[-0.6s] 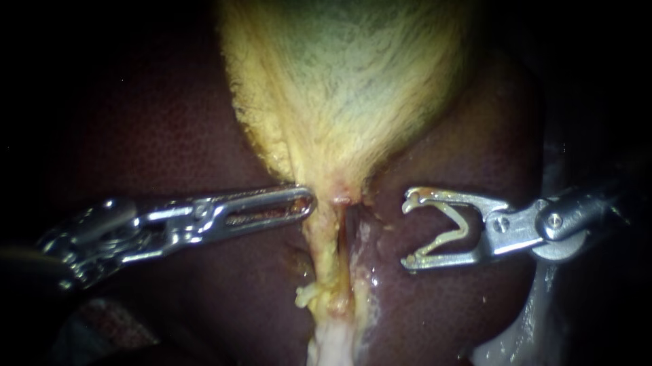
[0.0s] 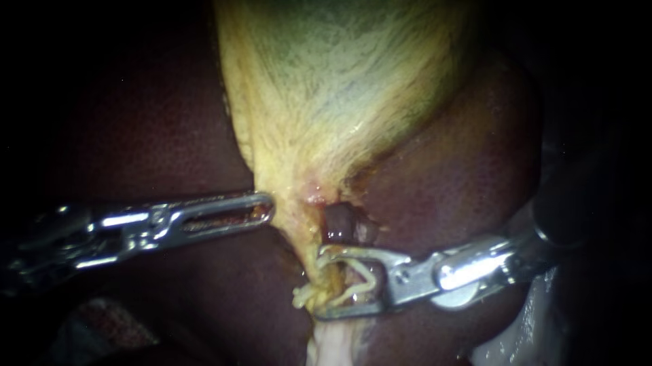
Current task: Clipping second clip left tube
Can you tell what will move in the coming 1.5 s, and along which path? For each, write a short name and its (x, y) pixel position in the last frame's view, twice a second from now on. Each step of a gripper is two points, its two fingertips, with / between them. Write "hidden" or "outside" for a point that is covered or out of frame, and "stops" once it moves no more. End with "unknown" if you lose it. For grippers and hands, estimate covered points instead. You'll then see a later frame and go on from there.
pale surgical clip: (346, 282) (339, 273) (325, 278) (314, 284)
left gripper: (274, 205)/(272, 211) (267, 209)/(265, 215) (280, 209)/(279, 216) (294, 207)/(292, 215)
right gripper: (321, 251)/(316, 313) (319, 246)/(312, 303) (318, 251)/(298, 304) (313, 262)/(282, 306)

